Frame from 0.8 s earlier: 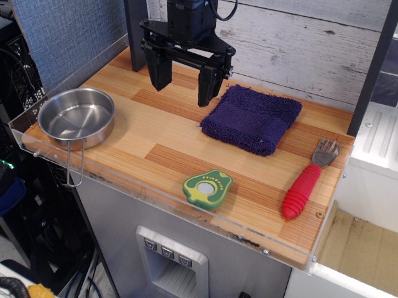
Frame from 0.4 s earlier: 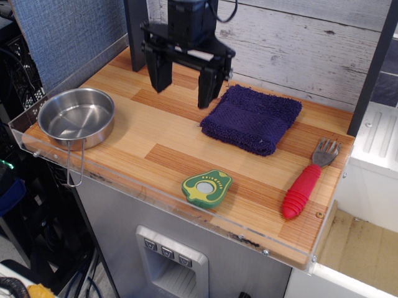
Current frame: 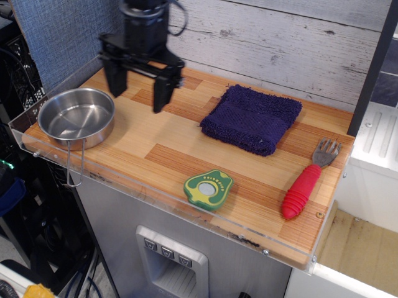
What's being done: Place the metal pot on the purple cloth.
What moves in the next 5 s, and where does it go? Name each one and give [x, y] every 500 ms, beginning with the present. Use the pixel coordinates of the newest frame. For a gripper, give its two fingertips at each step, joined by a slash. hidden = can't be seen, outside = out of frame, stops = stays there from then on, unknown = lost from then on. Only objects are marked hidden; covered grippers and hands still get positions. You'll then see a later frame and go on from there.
metal pot with wire handle: [76, 119] [76, 119] [76, 119] [76, 119] [77, 120] [98, 106] [132, 81] [170, 65] [227, 87] [245, 98] [241, 105]
black robot gripper: [117, 96]/[157, 112] [97, 111]/[135, 126] [86, 125]/[121, 139] [91, 131]/[117, 143] [98, 134]/[110, 141] [123, 119]/[131, 123] [161, 91]/[169, 95] [202, 74]/[211, 77] [257, 99]/[266, 102] [272, 112]/[281, 115] [266, 122]/[274, 125]

